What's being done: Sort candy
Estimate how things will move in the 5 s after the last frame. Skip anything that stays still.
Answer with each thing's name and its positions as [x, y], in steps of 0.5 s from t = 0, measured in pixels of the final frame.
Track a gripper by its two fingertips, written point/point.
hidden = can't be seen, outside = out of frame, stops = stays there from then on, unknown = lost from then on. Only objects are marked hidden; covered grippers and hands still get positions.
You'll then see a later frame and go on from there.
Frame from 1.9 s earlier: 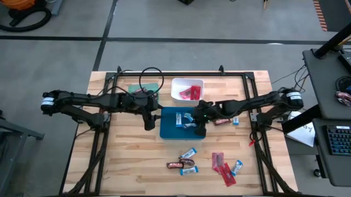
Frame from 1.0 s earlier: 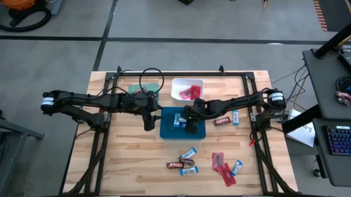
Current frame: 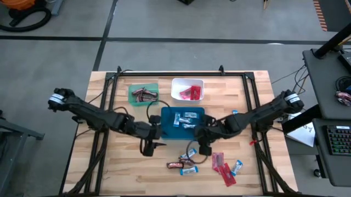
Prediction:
brown candy bar: [186, 161] [186, 161] [186, 161] [186, 161] [186, 161] [186, 161] [186, 162] [186, 163] [168, 133] [155, 109] [145, 88]
robot's left gripper: [168, 136]/[166, 144] [174, 149]/[171, 157] [179, 156]/[177, 163] [181, 157]/[179, 166] [183, 157]/[181, 165] [182, 157]/[181, 164] [182, 159]/[181, 161] [182, 161]/[182, 161] [164, 135]/[164, 135] [142, 94]/[142, 94] [143, 90]/[143, 90]
robot's right gripper: [195, 140]/[195, 134] [200, 150]/[200, 144] [201, 153]/[201, 147] [202, 155]/[202, 149] [204, 155]/[204, 149] [204, 155]/[205, 149] [204, 154]/[205, 148] [204, 154]/[205, 148] [203, 152]/[204, 146] [200, 143]/[201, 137] [196, 131]/[198, 125]

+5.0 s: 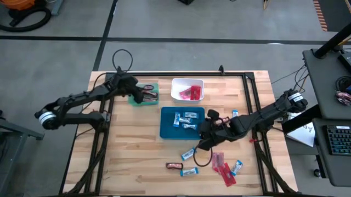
blue and white candy bar: [235, 117] [235, 117] [235, 117] [235, 117] [235, 117] [235, 117] [235, 117] [234, 117] hidden hidden [190, 123]
robot's left gripper: [143, 90]/[143, 90] [146, 88]/[147, 89] [145, 85]/[147, 87] [153, 95]/[155, 98] [157, 97]/[158, 101] [158, 97]/[159, 101] [158, 97]/[159, 101] [158, 98]/[160, 101] [160, 102]/[161, 105] [161, 118]/[161, 122] [160, 128]/[159, 133]
robot's right gripper: [196, 131]/[198, 125] [196, 130]/[198, 124] [198, 131]/[200, 125] [214, 116]/[217, 112] [225, 111]/[230, 107] [234, 115]/[241, 112] [232, 116]/[239, 115] [233, 117]/[234, 116] [228, 109]/[229, 109] [206, 108]/[206, 108] [194, 120]/[194, 119]

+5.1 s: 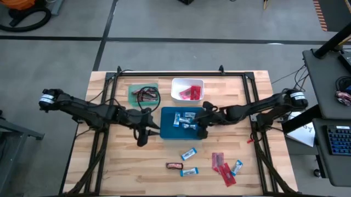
pink candy packet: [218, 163] [218, 163] [218, 163] [218, 163] [218, 163] [218, 161] [222, 154] [226, 147] hidden hidden hidden
red candy packet: [227, 175] [227, 175] [227, 175] [227, 175] [227, 175] [227, 173] [227, 170] stops
robot's left gripper: [160, 129]/[159, 134] [159, 129]/[159, 134] [160, 129]/[160, 134] [161, 128]/[161, 132] [163, 120]/[163, 125] [163, 112]/[164, 117] [163, 111]/[164, 116] [165, 114]/[166, 119] stops
robot's right gripper: [193, 120]/[194, 119] [193, 122]/[194, 117] [194, 133]/[195, 128] [209, 154]/[211, 150] [219, 158]/[223, 155] [215, 157]/[219, 155] [224, 138]/[228, 136] [222, 144]/[228, 140] [224, 145]/[229, 142] [224, 142]/[226, 141] [225, 140]/[226, 140]

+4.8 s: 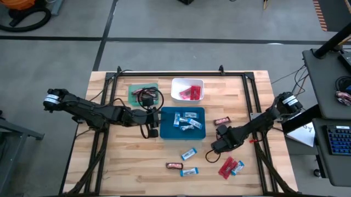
pink candy packet: hidden [225, 136] [215, 112] [206, 90] [195, 85] [191, 89] [185, 90] stops
robot's left gripper: [166, 113]/[167, 118] [166, 113]/[167, 118] [169, 111]/[169, 116] [167, 105]/[168, 110] [167, 105]/[168, 110] [166, 105]/[168, 109] [166, 105]/[168, 109] [168, 120]/[169, 125] [165, 140]/[165, 144] [163, 153]/[162, 158] [169, 160]/[167, 170]
robot's right gripper: [224, 142]/[225, 141] [225, 138]/[225, 137] [214, 110]/[215, 110] [204, 89]/[205, 88] [198, 82]/[198, 82] [194, 83]/[197, 82] [188, 89]/[192, 85] [192, 119]/[193, 113] [200, 147]/[200, 140] [206, 161]/[206, 154] [214, 172]/[215, 165]

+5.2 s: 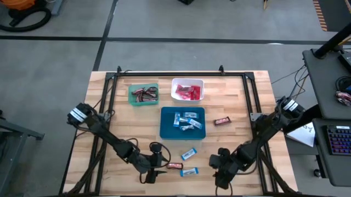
brown candy bar: [174, 165] [174, 165] [174, 166] [169, 158] [157, 131] [144, 99] [141, 94] hidden hidden [138, 97] [138, 97]
robot's left gripper: [168, 162]/[167, 172] [171, 162]/[170, 170] [172, 165]/[172, 169] [168, 164]/[168, 166] [150, 124]/[151, 126] [135, 96]/[137, 97] [135, 95]/[137, 96] [134, 93]/[139, 96] [147, 100]/[151, 105] [156, 119]/[158, 126] [158, 119]/[159, 127]
robot's right gripper: [214, 176]/[215, 169] [212, 179]/[213, 172] [212, 178]/[213, 171] [211, 177]/[212, 170] [209, 174]/[209, 167] [200, 154]/[200, 147] [199, 149]/[199, 142] [199, 149]/[199, 142] [205, 147]/[206, 140] [215, 155]/[216, 148] [229, 168]/[227, 161]

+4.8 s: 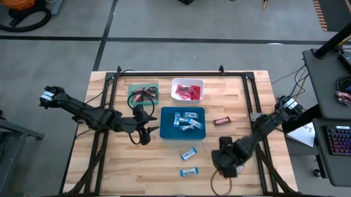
red candy packet: [228, 167] [228, 167] [227, 167] [222, 163] [218, 160] [218, 160] [218, 159] [218, 159] [212, 148] [201, 117] [194, 87]
robot's right gripper: [223, 164]/[222, 156] [228, 173]/[225, 166] [228, 170]/[226, 163] [219, 157]/[219, 150] [221, 160]/[220, 153] [221, 160]/[221, 153] [220, 158]/[220, 154] [220, 157]/[220, 157] [214, 150]/[214, 150] [203, 116]/[203, 116] [197, 86]/[197, 86]

